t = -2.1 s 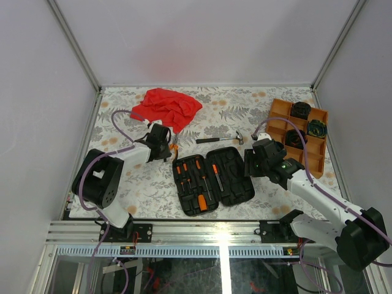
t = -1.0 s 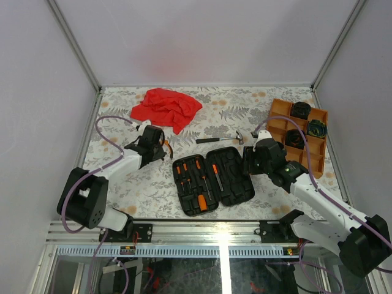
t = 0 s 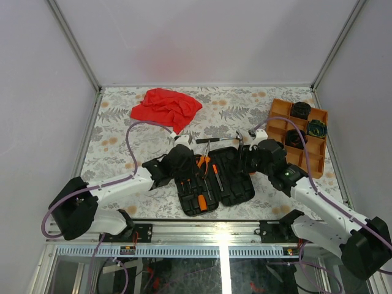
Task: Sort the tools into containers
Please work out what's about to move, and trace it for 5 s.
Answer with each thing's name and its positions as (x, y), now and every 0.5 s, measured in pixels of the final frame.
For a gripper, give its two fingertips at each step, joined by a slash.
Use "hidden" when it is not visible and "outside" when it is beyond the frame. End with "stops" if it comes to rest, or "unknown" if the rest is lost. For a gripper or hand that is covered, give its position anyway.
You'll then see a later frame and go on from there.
orange-handled pliers: (205, 160) (213, 158) (216, 167) (217, 179) (218, 183) (217, 184) (216, 186) (216, 186) (220, 182) (226, 162) (236, 156)
robot's left gripper: (196, 168)/(198, 168) (201, 160)/(203, 161) (206, 166)/(207, 168) (207, 175)/(208, 177) (208, 177)/(209, 179) (207, 178)/(207, 181) (206, 179)/(206, 182) (206, 180)/(207, 182) (205, 167)/(210, 182) (191, 158)/(204, 170) (170, 157)/(188, 157)
robot's right gripper: (229, 163)/(238, 161) (234, 154)/(242, 148) (227, 178)/(228, 164) (227, 187)/(224, 171) (225, 187)/(222, 176) (226, 183)/(224, 178) (227, 186)/(224, 179) (227, 185)/(225, 181) (232, 184)/(231, 180) (233, 169)/(235, 165) (239, 164)/(243, 162)

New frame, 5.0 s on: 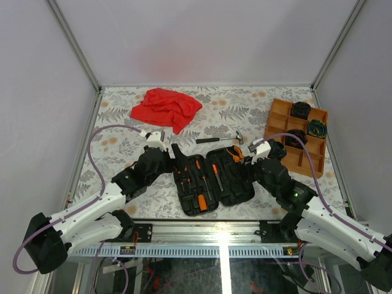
orange-handled pliers: (236, 156) (239, 159) (239, 159) (239, 160) (239, 162) (234, 163) (227, 164) (225, 167) (226, 173) stops
open black tool case: (213, 181) (213, 181) (213, 181) (211, 180) (205, 178) stops
robot's left gripper: (169, 158)/(187, 157) (164, 171)/(180, 166) (167, 182)/(180, 177) (173, 181)/(178, 179) (169, 174)/(169, 173) (165, 172)/(166, 171) stops
robot's right gripper: (240, 164)/(243, 163) (242, 167)/(246, 166) (242, 168)/(245, 167) (242, 169)/(245, 168) (241, 170)/(245, 169) (237, 170)/(240, 170) (229, 172)/(232, 171) (228, 174)/(232, 173) (226, 177)/(235, 176) (229, 169)/(236, 168) (228, 170)/(231, 169)

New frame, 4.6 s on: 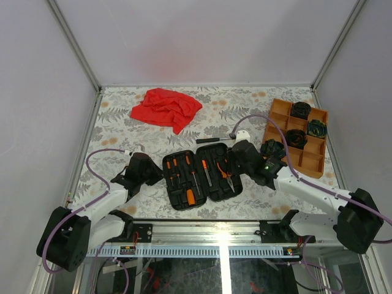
robot's right gripper: (227, 166)/(233, 164) (228, 172)/(231, 171) (227, 178)/(229, 178) (228, 178)/(228, 178) (226, 164)/(230, 163) (227, 165)/(240, 161) (225, 166)/(236, 162) (225, 167)/(236, 162) (224, 167)/(235, 163) (225, 167)/(236, 164) (223, 175)/(232, 171)

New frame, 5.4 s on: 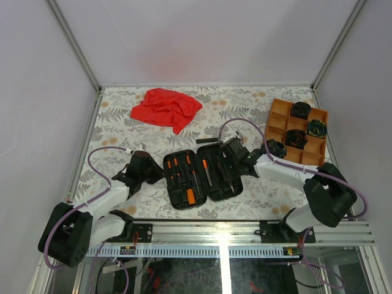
robot's left gripper: (165, 173)/(166, 172) (165, 173)/(166, 172) (165, 173)/(166, 172) (165, 173)/(166, 172) (165, 173)/(166, 172) (165, 173)/(166, 172) (163, 171)/(168, 169) (158, 166)/(168, 162) stops
robot's right gripper: (223, 176)/(231, 173) (225, 175)/(232, 172) (220, 167)/(225, 165) (216, 165)/(219, 163) (218, 165)/(219, 164) (217, 161)/(223, 159) (236, 140)/(247, 138) (238, 136)/(248, 135) (237, 141)/(244, 140) (238, 139)/(241, 138) (244, 138)/(246, 138)

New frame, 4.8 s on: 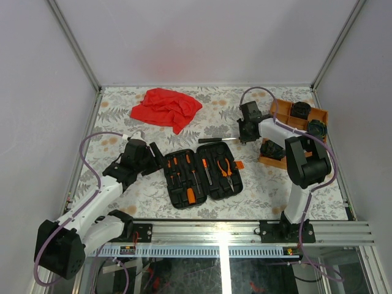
black-handled claw hammer: (222, 139) (224, 133) (218, 142) (210, 152) (207, 160) (205, 164) (203, 162) (199, 157) (193, 150) (189, 161) (193, 166)
robot's left gripper: (156, 166)/(167, 161) (161, 161)/(172, 157) (165, 158)/(176, 154) (178, 163)/(189, 163) (183, 166)/(195, 166) (198, 171)/(206, 174) (204, 175)/(206, 175) (197, 170)/(199, 171) (187, 161)/(189, 163) (178, 164)/(179, 167) (181, 158)/(181, 161)
robot's right gripper: (243, 141)/(245, 140) (244, 136)/(247, 136) (239, 143)/(242, 143) (229, 148)/(232, 147) (227, 153)/(229, 151) (223, 153)/(225, 152) (223, 153)/(226, 149) (227, 143)/(241, 132) (228, 145)/(242, 134) (220, 149)/(229, 136) (212, 160)/(217, 149)

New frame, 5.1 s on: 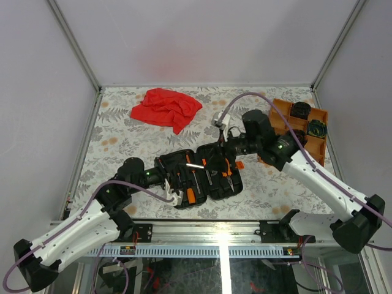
black-handled claw hammer: (194, 167) (195, 171) (196, 167) (217, 148) (228, 145) (230, 146) (230, 149) (223, 151) (208, 153) (199, 159) (197, 159)
robot's left gripper: (183, 157)/(183, 160) (187, 161)/(187, 163) (187, 157)/(186, 164) (187, 156)/(186, 166) (185, 153)/(189, 168) (166, 124)/(186, 134) (164, 142)/(185, 138) (170, 148)/(188, 143) (179, 147)/(194, 142) (185, 145)/(196, 140) (191, 142)/(192, 142)
robot's right gripper: (204, 167)/(208, 156) (196, 175)/(198, 169) (198, 171)/(198, 171) (219, 153)/(220, 153) (230, 150)/(230, 150) (231, 153)/(232, 153) (232, 156)/(232, 155) (227, 157)/(227, 156) (211, 159)/(211, 159) (198, 168)/(199, 168) (198, 165)/(198, 165)

